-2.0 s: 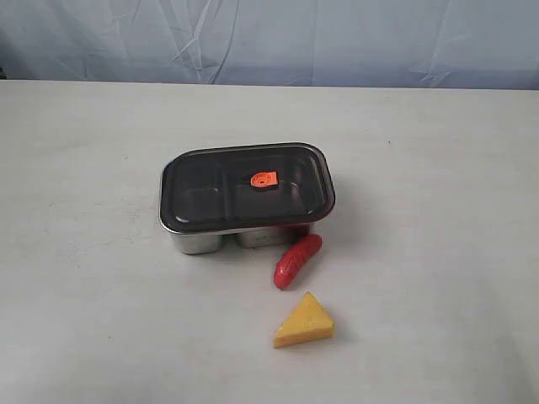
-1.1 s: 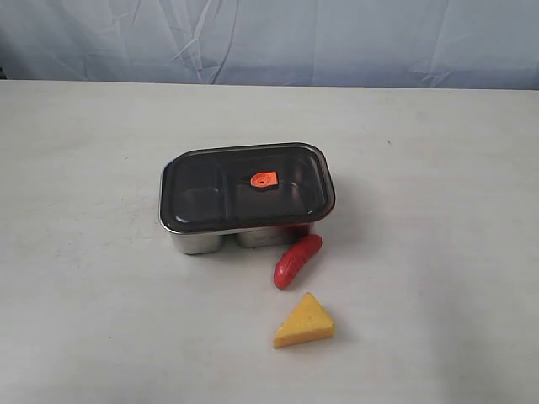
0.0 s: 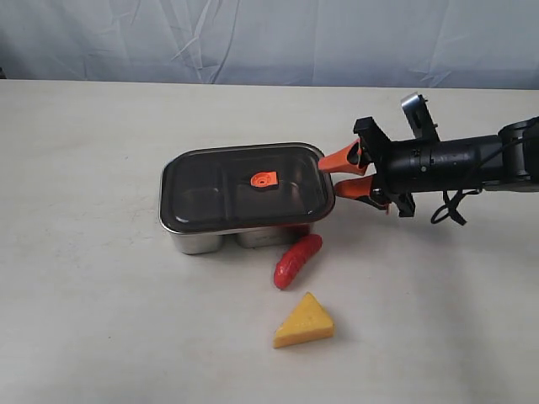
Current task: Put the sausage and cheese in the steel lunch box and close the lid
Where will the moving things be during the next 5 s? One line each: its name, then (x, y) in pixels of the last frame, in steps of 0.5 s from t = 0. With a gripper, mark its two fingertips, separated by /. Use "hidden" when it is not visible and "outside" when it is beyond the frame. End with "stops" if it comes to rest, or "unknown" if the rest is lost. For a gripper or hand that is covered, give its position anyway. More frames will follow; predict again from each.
dark transparent lid with orange valve: (247, 187) (247, 187) (247, 187) (247, 187) (246, 186) (244, 185) (239, 181) (235, 165) (232, 145) (280, 84) (402, 68)
robot's right gripper: (320, 163)/(336, 189) (317, 168)/(334, 192) (313, 171)/(330, 195) (311, 180)/(328, 203) (311, 182)/(324, 202) (315, 189)/(320, 196) (312, 182)/(316, 190) (311, 181)/(314, 186) (307, 161)/(309, 166) (343, 84)/(347, 88) (481, 18)/(490, 17)

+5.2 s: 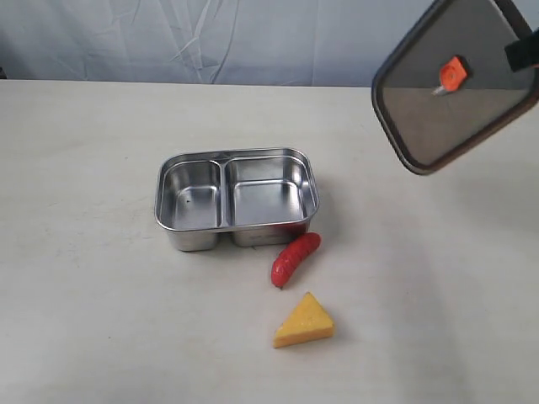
dark transparent lid with orange valve: (462, 81) (454, 121) (446, 162) (406, 185) (414, 237) (408, 254) stops
robot's left gripper: outside outside outside outside outside outside outside outside outside outside (186, 174)/(187, 174)
robot's right gripper: (529, 60)/(537, 56) outside (471, 131)/(476, 123) (417, 188)/(419, 183) (426, 273)/(427, 270) (401, 300)/(402, 299) (400, 322)/(414, 296) (399, 287)/(403, 281) (400, 224)/(401, 224) (426, 194)/(426, 193) outside

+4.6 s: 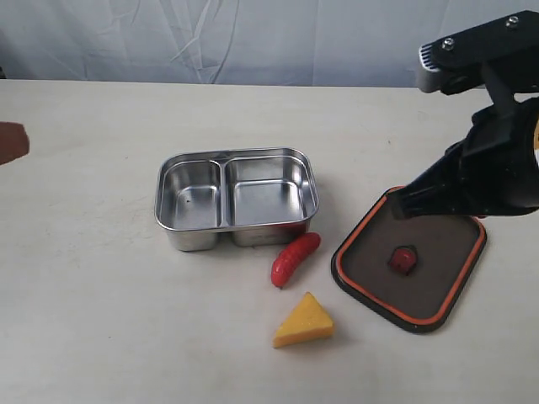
robot's left gripper: (27, 142)/(27, 142) (214, 188)/(214, 189) (253, 278)/(259, 284) (286, 265)/(323, 290) (288, 256)/(322, 281) (286, 254)/(318, 281) (273, 241)/(304, 268) (271, 250)/(302, 278) (275, 256)/(305, 284) (283, 254)/(313, 281) (285, 266)/(307, 284)
robot's right gripper: (439, 185)/(440, 184) outside outside outside outside outside outside outside outside outside outside

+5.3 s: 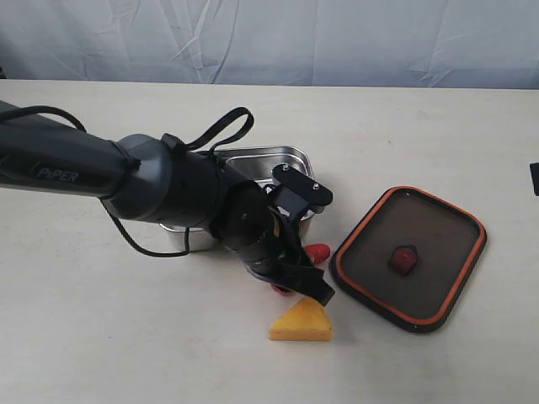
red sausage: (298, 266) (295, 249) (293, 201) (284, 178) (271, 155) (258, 133) (269, 148) (267, 168) (254, 191) stops
robot's left gripper: (285, 272)/(305, 289) (285, 262)/(306, 278) (275, 208)/(297, 227) (267, 181)/(289, 200) (272, 162)/(294, 180) (244, 139)/(266, 153) (259, 152)/(280, 166) (257, 171)/(276, 185) (248, 165)/(281, 191) (263, 221)/(294, 253) (284, 276)/(312, 327)

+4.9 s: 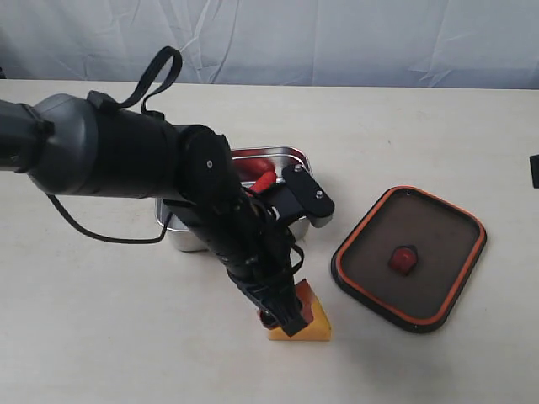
yellow cheese wedge: (303, 322) (304, 322) (307, 312) (284, 269) (242, 204) (201, 140) (196, 150) (197, 202) (199, 207) stops
robot's left gripper: (281, 274)/(310, 325) (295, 293)/(322, 345) (295, 301)/(317, 343) (299, 312)/(316, 343) (291, 210)/(310, 245) (182, 133)/(208, 153) (187, 163)/(211, 181) (178, 180)/(212, 204) (185, 158)/(186, 159) (127, 124)/(128, 124) (95, 137)/(95, 137)
robot's right gripper: outside outside outside outside outside outside outside outside outside outside (506, 196)/outside

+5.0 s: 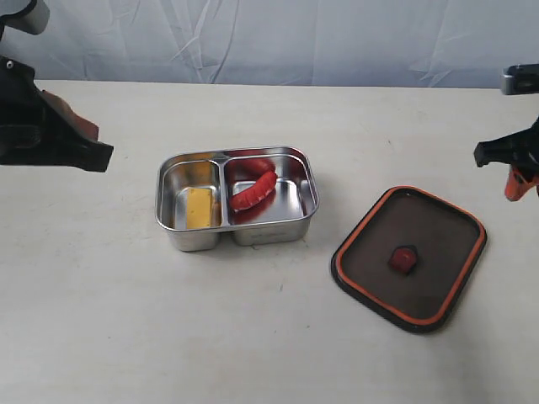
dark transparent lid with orange valve: (409, 258) (409, 258) (410, 257) (411, 247) (375, 208) (340, 170) (291, 189) (259, 195) (263, 196) (264, 186) (232, 169)
robot's left gripper: (95, 137)/(95, 137) (92, 148)/(92, 148) (93, 148)/(93, 148) (108, 153)/(132, 158) (148, 127)/(182, 126) (167, 116)/(198, 105) (183, 127)/(213, 115) (200, 143)/(229, 135) (202, 134)/(232, 130) (196, 123)/(227, 120) (210, 128)/(222, 127)
robot's right gripper: (506, 196)/outside (465, 229)/(499, 229) (473, 236)/(484, 236) (486, 214)/(497, 213) (483, 159)/(495, 159) (401, 127)/(411, 126) (351, 135)/(361, 133) (320, 136)/(330, 133) (325, 133)/(336, 130) (326, 125)/(337, 122) (305, 109)/(316, 107)

